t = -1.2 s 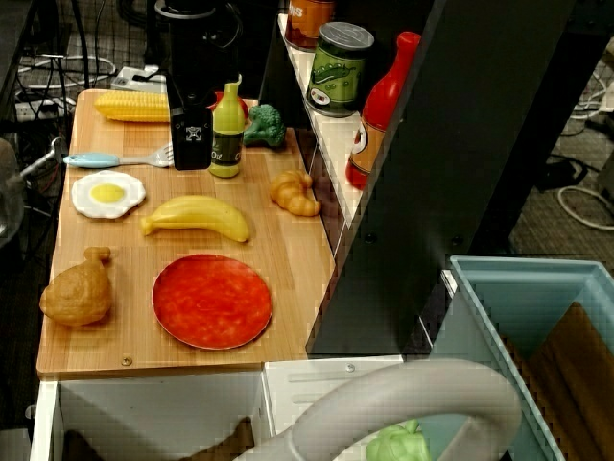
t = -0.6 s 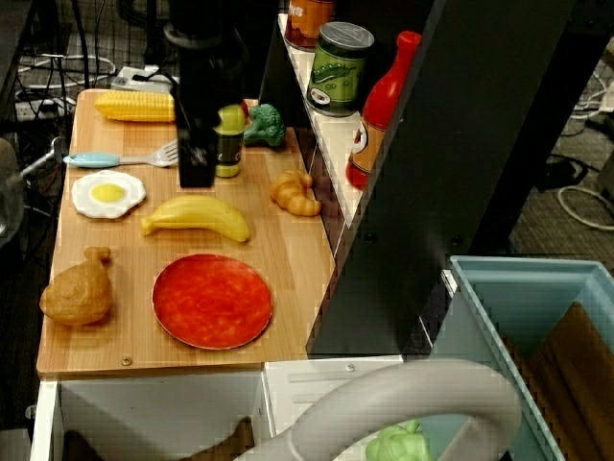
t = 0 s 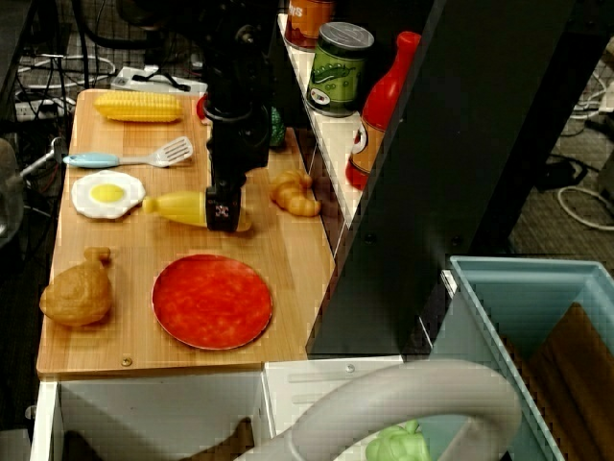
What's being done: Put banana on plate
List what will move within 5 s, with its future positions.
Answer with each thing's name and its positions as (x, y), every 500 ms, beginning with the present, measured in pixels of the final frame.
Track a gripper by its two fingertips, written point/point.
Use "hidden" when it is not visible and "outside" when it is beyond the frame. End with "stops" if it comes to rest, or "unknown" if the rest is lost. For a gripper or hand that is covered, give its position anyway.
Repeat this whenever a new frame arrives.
yellow toy banana: (198, 210) (196, 215) (190, 204) (183, 188) (176, 172) (172, 185) (168, 216) (165, 247) (175, 259) (178, 273) (180, 285)
black robot gripper: (223, 230)/(225, 192) (212, 227)/(217, 198) (205, 213)/(209, 188) (198, 197)/(202, 173) (191, 181)/(195, 159) (187, 195)/(192, 173) (186, 229)/(192, 205) (184, 262)/(193, 237) (192, 273)/(199, 248) (195, 288)/(201, 263) (193, 302)/(200, 276)

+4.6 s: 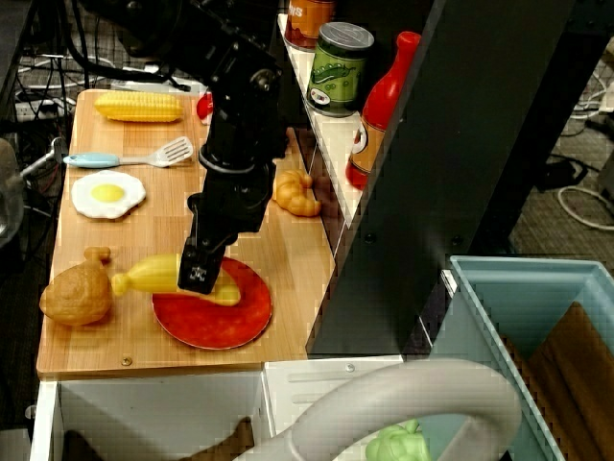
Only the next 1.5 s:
black robot gripper: (195, 292)/(201, 267) (192, 304)/(200, 278) stops

